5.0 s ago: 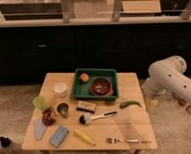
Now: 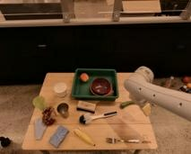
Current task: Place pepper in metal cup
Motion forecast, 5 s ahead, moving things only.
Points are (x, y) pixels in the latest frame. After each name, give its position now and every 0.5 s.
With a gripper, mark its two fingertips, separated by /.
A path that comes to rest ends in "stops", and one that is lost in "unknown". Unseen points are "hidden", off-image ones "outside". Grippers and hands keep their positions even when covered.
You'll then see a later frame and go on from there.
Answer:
robot's right gripper: (148, 115)/(131, 99) (149, 115)/(131, 100) (145, 114)/(132, 96) (141, 114)/(130, 96) (138, 112)/(129, 95) (135, 111)/(128, 95) (137, 114)/(130, 98) (137, 115)/(130, 99) (137, 116)/(130, 100) (138, 118)/(130, 101) (138, 118)/(130, 101)

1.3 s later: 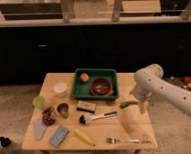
robot's right gripper: (142, 113)/(131, 96) (139, 113)/(130, 96) (136, 112)/(129, 95) (135, 113)/(128, 96) (136, 114)/(129, 98) (137, 116)/(130, 100) (138, 117)/(130, 101) (138, 118)/(130, 101) stops

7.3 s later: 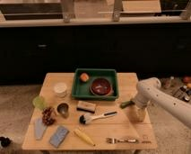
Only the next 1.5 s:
green chili pepper: (130, 104) (130, 104) (132, 111) (132, 112)
robot's right gripper: (141, 120)/(132, 103) (138, 117)/(132, 106) (135, 112)/(134, 110) (135, 110)/(134, 109)

